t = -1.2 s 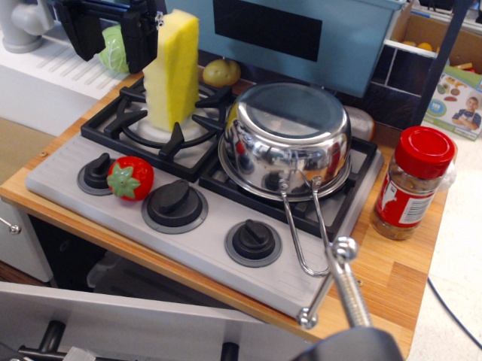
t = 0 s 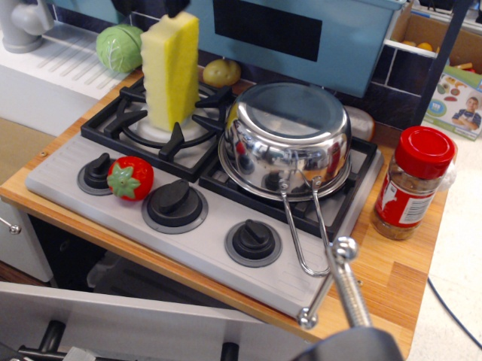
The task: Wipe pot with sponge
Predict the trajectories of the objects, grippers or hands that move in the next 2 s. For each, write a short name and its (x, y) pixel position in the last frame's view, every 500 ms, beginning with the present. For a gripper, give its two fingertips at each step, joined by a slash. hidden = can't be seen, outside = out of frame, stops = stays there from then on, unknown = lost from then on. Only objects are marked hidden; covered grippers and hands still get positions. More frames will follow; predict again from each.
yellow sponge: (171, 72) (171, 72) (173, 71) (229, 55) (268, 61)
black gripper: (124, 14)/(174, 16) (147, 38)/(193, 49) (157, 47)/(191, 57) (220, 27)/(251, 36) (275, 43)/(304, 51)

